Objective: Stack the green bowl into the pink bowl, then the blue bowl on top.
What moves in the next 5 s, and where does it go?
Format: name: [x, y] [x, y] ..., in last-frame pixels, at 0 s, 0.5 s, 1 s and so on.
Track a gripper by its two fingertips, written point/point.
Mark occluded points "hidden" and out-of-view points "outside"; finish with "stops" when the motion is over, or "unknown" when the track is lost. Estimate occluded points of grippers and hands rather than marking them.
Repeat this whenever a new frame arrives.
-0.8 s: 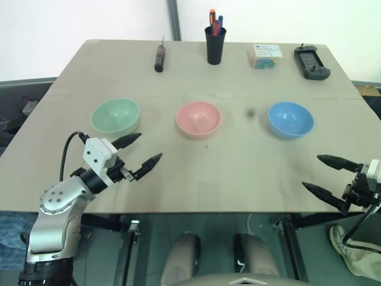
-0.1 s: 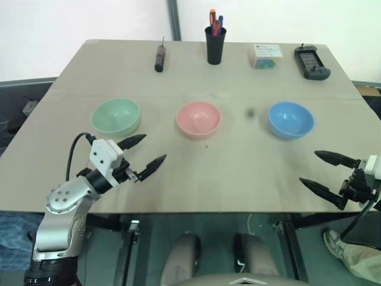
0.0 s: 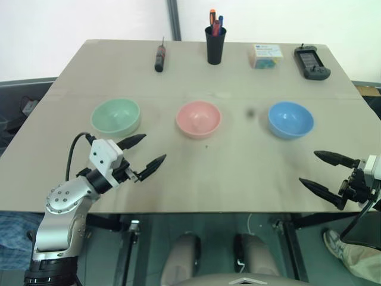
pink bowl: [198, 120] [198, 120] [198, 120] [198, 120] [194, 120] [196, 118] [208, 117] [210, 133] [212, 138] stops
green bowl: [115, 117] [115, 117] [115, 117] [115, 117] [110, 119] stops
left gripper: [146, 135]/[167, 154] [147, 135]/[167, 154] [144, 135]/[163, 153] [136, 137]/[156, 155] [131, 141]/[153, 158] [129, 142]/[152, 159] [131, 138]/[154, 157] [133, 137]/[155, 155] [131, 129]/[154, 145] [124, 123]/[149, 137] [117, 122]/[140, 134]
right gripper: [314, 152]/[298, 178] [311, 151]/[296, 178] [272, 126]/[259, 154] [228, 116]/[224, 144] [205, 119]/[206, 146] [199, 129]/[200, 142] [211, 132]/[211, 141] [215, 146]/[216, 155] [218, 134]/[218, 157] [233, 108]/[229, 142] [257, 87]/[246, 119]

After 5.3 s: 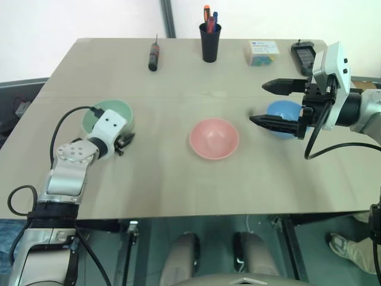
green bowl: [108, 120] [144, 109] [193, 96] [224, 120] [219, 135] [218, 135] stops
blue bowl: [288, 119] [289, 119] [291, 120] [291, 120] [292, 120] [293, 120] [292, 118] [291, 113] [280, 105] [233, 89] [214, 116]
left gripper: [117, 124]/[135, 133] [154, 118]/[163, 126] [196, 112]/[203, 120] [221, 136]/[224, 146] [224, 134]/[223, 149] [206, 98]/[214, 127] [178, 89]/[190, 114] [166, 85]/[179, 111] [162, 89]/[174, 115] [137, 100]/[150, 125] [128, 105]/[142, 129]
right gripper: [261, 86]/[249, 118] [262, 88]/[250, 120] [261, 89]/[249, 121] [263, 87]/[250, 120] [266, 87]/[252, 119] [275, 93]/[259, 121] [285, 110]/[272, 126] [283, 121]/[275, 130] [272, 115]/[264, 124] [227, 106]/[220, 119] [210, 119]/[205, 136]

